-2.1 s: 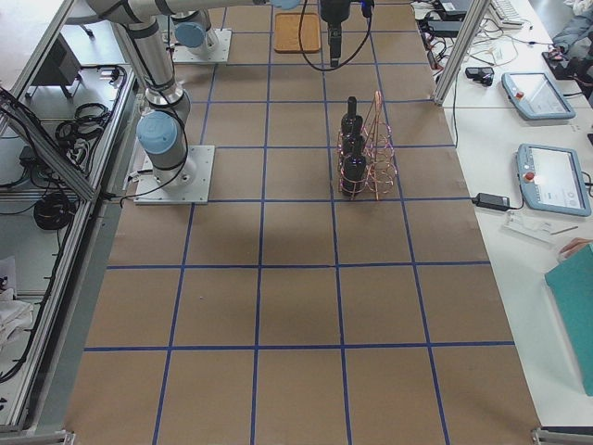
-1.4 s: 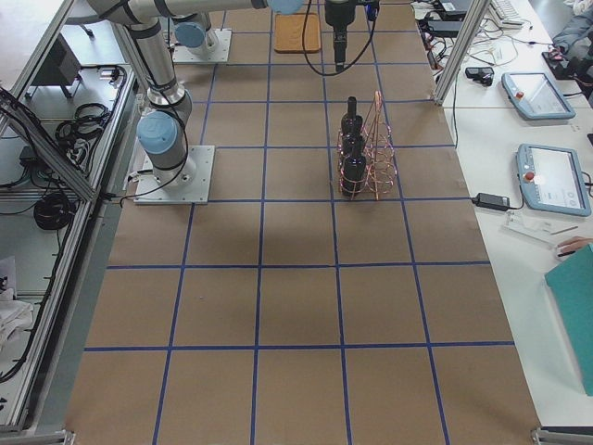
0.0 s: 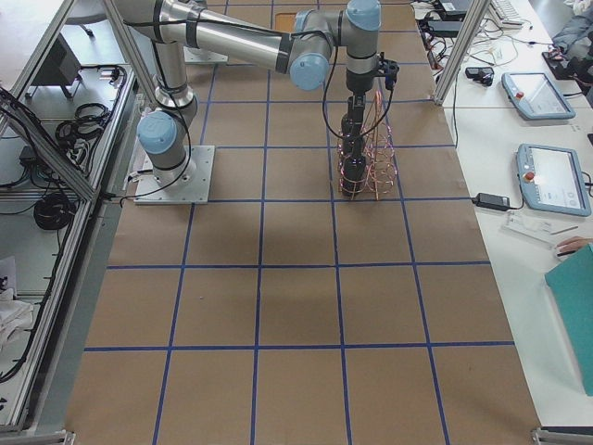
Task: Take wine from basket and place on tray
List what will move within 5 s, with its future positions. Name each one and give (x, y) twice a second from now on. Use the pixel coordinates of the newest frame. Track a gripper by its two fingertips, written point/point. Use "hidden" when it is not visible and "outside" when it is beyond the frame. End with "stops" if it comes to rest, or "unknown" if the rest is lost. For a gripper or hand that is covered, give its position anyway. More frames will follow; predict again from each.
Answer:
dark wine bottle: (353, 150) (353, 150) (353, 150) (353, 150) (353, 148) (343, 130) (324, 100) (308, 71) (306, 60) stops
robot's right gripper: (359, 108)/(358, 128) (360, 112)/(358, 132) (359, 117)/(357, 135) (357, 124)/(357, 135) (357, 126)/(357, 133) (356, 109)/(356, 117) (331, 65)/(330, 72) (309, 37)/(306, 43) (308, 31)/(305, 36) (308, 32)/(305, 37) (304, 37)/(301, 42)

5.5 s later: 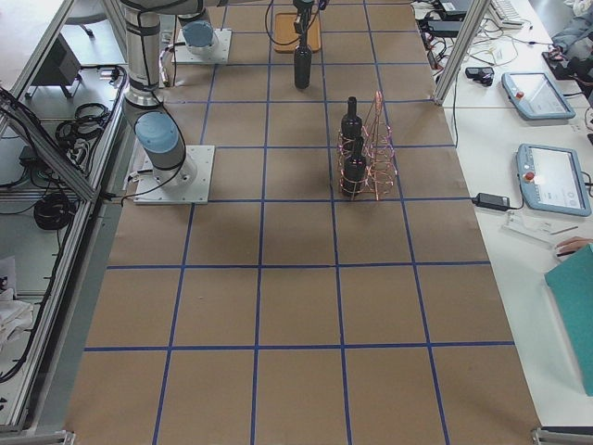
robot's left gripper: outside outside outside outside outside outside/(306, 2) (310, 13)/(305, 25) (310, 27)/(305, 40) (308, 36)/(302, 46) (304, 38)/(299, 47) (303, 42)/(300, 46)
robot's right gripper: (304, 39)/(302, 44) (305, 42)/(302, 47) (314, 30)/(308, 42) (320, 24)/(316, 39) (338, 39)/(335, 57) (339, 49)/(337, 67) (338, 47)/(336, 66) (336, 46)/(333, 65) stops

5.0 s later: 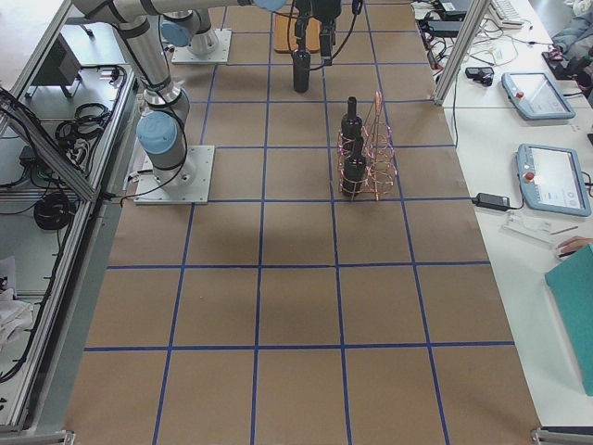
dark wine bottle: (301, 66) (307, 45) (313, 23) (312, 11) (305, 8) (301, 9) (299, 11) stops
robot's left gripper: (303, 42)/(300, 46) (306, 32)/(303, 37) outside/(312, 3) outside outside outside outside outside outside outside outside

